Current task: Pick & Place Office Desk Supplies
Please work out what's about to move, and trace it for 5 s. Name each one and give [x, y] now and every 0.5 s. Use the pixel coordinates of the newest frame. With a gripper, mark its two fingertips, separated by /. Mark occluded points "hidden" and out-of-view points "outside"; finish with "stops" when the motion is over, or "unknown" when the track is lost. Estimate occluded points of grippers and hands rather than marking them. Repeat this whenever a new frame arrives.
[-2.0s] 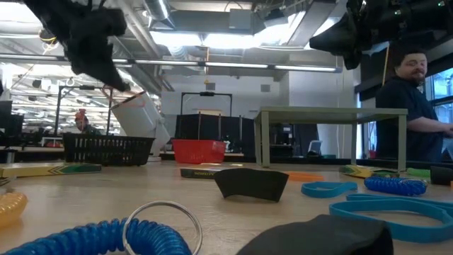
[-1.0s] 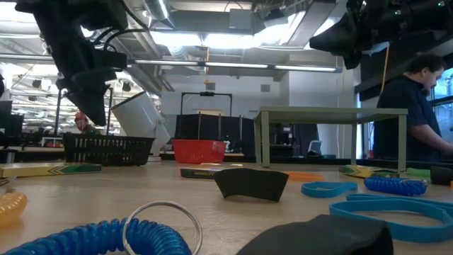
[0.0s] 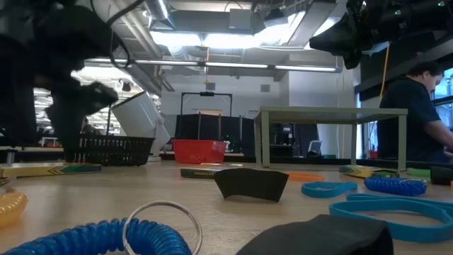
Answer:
yellow and green crayon box: [3, 185] [3, 187] [3, 189] [19, 181] [79, 149] [136, 118] [143, 94] [52, 86] hidden [22, 164] [20, 168]
robot's left gripper: [69, 151]/[30, 146] [41, 173]/[3, 171] [15, 195]/outside [67, 155]/[67, 155] [131, 102]/[130, 102] [144, 62]/[144, 62] [135, 44]/[135, 44] [50, 34]/[49, 34] outside outside [8, 76]/outside
robot's right gripper: [309, 43]/[309, 46] [309, 44]/[309, 46] [309, 44]/[309, 47] [309, 44]/[309, 47] [309, 44]/[309, 47] [309, 44]/[309, 47] [309, 44]/[309, 47] [309, 44]/[309, 47] [309, 44]/[309, 47] [309, 42]/[309, 45] [296, 33]/[296, 37]

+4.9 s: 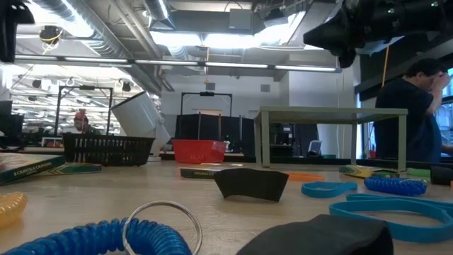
yellow and green crayon box: [20, 168] [20, 168] [20, 168] [20, 168] [43, 167] [72, 165] [95, 164] stops
robot's left gripper: [7, 64]/outside [6, 126]/outside outside outside outside [92, 142]/[70, 163] [110, 106]/[103, 115] [104, 126]/[105, 124] [89, 143]/[95, 137] [56, 135]/[70, 130] [58, 150]/[75, 144]
robot's right gripper: [302, 38]/[302, 41] [277, 25]/[276, 29] [229, 26]/[225, 41] [174, 51]/[175, 70] [166, 65]/[168, 83] [166, 66]/[169, 86] [166, 76]/[170, 92] [165, 77]/[169, 92] [166, 79]/[170, 95] [168, 83]/[172, 99] [168, 83]/[172, 99]

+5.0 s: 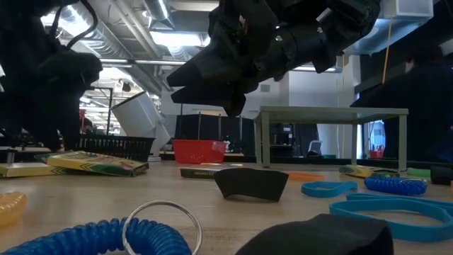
yellow and green crayon box: [95, 164] [102, 164] [96, 155] [86, 144] [77, 132] [47, 55] hidden hidden hidden hidden hidden
yellow and green crayon box: [51, 169] [56, 170] [58, 170] stops
robot's left gripper: [58, 150]/[75, 144] [64, 164]/[81, 156] [72, 163]/[78, 160] [77, 159]/[77, 159] [78, 95]/[78, 95] [39, 7]/[39, 7] outside outside outside outside [80, 59]/[86, 54]
robot's right gripper: [168, 83]/[172, 99] [168, 83]/[172, 99] [168, 83]/[172, 99] [168, 83]/[172, 99] [168, 83]/[172, 99] [170, 87]/[173, 102] [171, 90]/[175, 105] [171, 90]/[175, 105] [171, 90]/[175, 105] [171, 90]/[175, 105] [216, 156]/[224, 161]

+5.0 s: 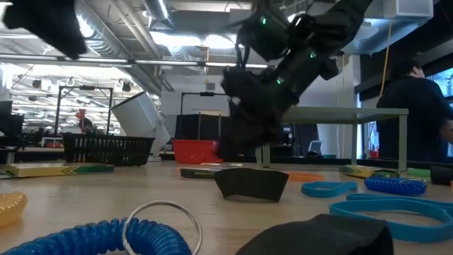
yellow and green crayon box: [213, 171] [217, 171] [217, 171] [217, 171] [217, 171] [221, 170] [224, 170] [224, 169] [229, 168] [226, 166] [221, 163]
robot's left gripper: [80, 59]/[86, 54] [138, 102]/[144, 100] [166, 141]/[169, 143] [162, 162]/[163, 162] [169, 165]/[172, 165] [191, 173]/[195, 176] [196, 173]/[200, 175] [196, 173]/[200, 175] [196, 168]/[199, 169] [186, 137]/[188, 133] [188, 138]/[190, 134]
robot's right gripper: [216, 156]/[224, 161] [248, 149]/[254, 153] [305, 172]/[305, 167] [336, 174]/[336, 169] [271, 133]/[279, 144] [265, 150]/[278, 164] [232, 161]/[247, 174] [226, 158]/[238, 168] [239, 169]/[239, 169] [239, 166]/[239, 166] [227, 152]/[227, 152]

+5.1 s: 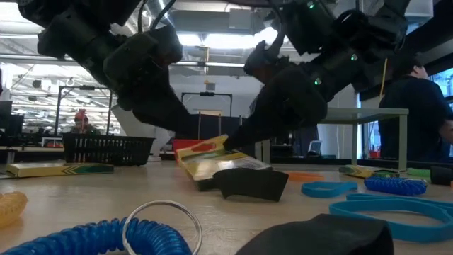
yellow and green crayon box: [219, 163] [203, 152] [196, 150] [174, 134] [89, 67] [7, 7] hidden hidden hidden hidden hidden
robot's left gripper: [193, 133]/[195, 128] [200, 124]/[200, 115] [199, 121]/[199, 121] [196, 112]/[196, 112] [102, 11]/[102, 10] outside outside outside outside [78, 83]/[74, 81] [212, 118]/[200, 114]
robot's right gripper: [224, 147]/[224, 147] [203, 118]/[203, 118] [204, 120]/[204, 120] [234, 99]/[230, 107] [275, 82]/[269, 93] [286, 82]/[278, 92] [286, 81]/[279, 92] [289, 79]/[281, 90] [286, 76]/[280, 88] [272, 62]/[268, 76] [269, 64]/[266, 77]

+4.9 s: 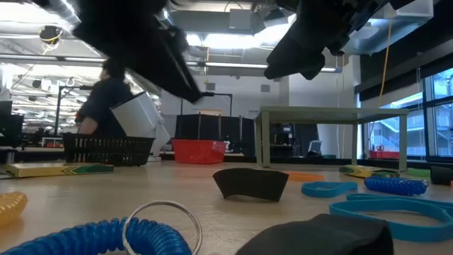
wide black elastic band: [251, 184] [253, 184] [265, 177] [189, 126] [122, 118] [88, 145] hidden hidden hidden hidden hidden
robot's left gripper: [199, 101]/[185, 95] [237, 176]/[225, 182] [239, 184]/[238, 185] [171, 116]/[171, 116] [111, 119]/[111, 119] [89, 139]/[90, 142] [80, 124]/[81, 131] [97, 109]/[100, 111] [134, 90]/[128, 83] [147, 70]/[129, 61] [164, 59]/[149, 47]
robot's right gripper: [269, 64]/[266, 77] [269, 64]/[266, 77] [265, 65]/[265, 78] [265, 65]/[266, 76] [264, 66]/[265, 77] [263, 67]/[264, 76] [263, 67]/[264, 76] [285, 54]/[281, 72] [361, 78]/[336, 92] [373, 159]/[338, 153] [372, 196]/[337, 185]

